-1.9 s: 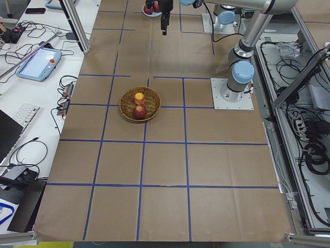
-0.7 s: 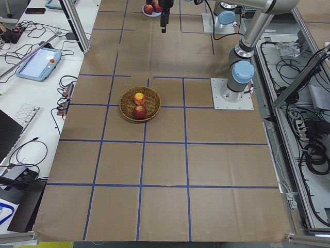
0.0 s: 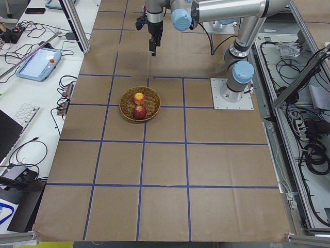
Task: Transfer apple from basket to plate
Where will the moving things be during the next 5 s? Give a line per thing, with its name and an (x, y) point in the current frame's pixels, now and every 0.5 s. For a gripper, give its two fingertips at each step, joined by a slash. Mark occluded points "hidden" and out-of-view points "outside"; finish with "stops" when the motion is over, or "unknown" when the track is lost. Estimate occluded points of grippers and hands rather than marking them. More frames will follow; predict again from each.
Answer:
yellow-red apple: (139, 98) (139, 98) (139, 98) (139, 98) (139, 89) (138, 80) (139, 71) (141, 62) (144, 54) (146, 47) (147, 48)
right gripper: (154, 56)/(155, 49) (146, 71)/(151, 65) (139, 86)/(146, 81) (132, 101)/(141, 97) (133, 93)/(141, 88) (134, 84)/(141, 79) (135, 75)/(141, 71) (138, 67)/(143, 62) (141, 58)/(145, 54) (144, 51)/(147, 47) (145, 52)/(148, 47)

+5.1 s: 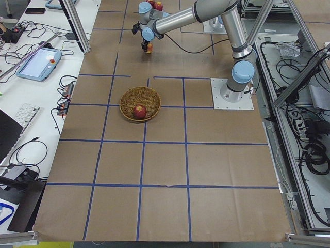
yellow-red apple: (147, 48) (147, 48) (147, 48) (147, 48) (147, 48) (147, 48) (147, 48) (147, 48) (147, 48) (147, 46) (145, 37)
right gripper: (145, 52)/(148, 47) (145, 48)/(148, 42) (149, 41)/(151, 35) (155, 33)/(157, 27) (161, 31)/(163, 25) (164, 31)/(165, 25) (163, 31)/(165, 25) stops
left gripper: outside outside outside outside outside outside (150, 26)/(150, 21) (149, 35)/(149, 30) (148, 45)/(148, 40) (147, 52)/(147, 46) (144, 42)/(145, 37)

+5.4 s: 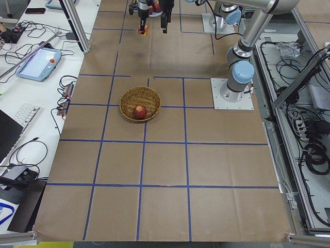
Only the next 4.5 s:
yellow-red apple: (143, 30) (146, 21) (150, 12) (153, 3) stops
left gripper: (142, 34)/(143, 29) (146, 25)/(147, 20) (149, 16)/(150, 11) (153, 7)/(153, 2) outside outside outside outside outside outside

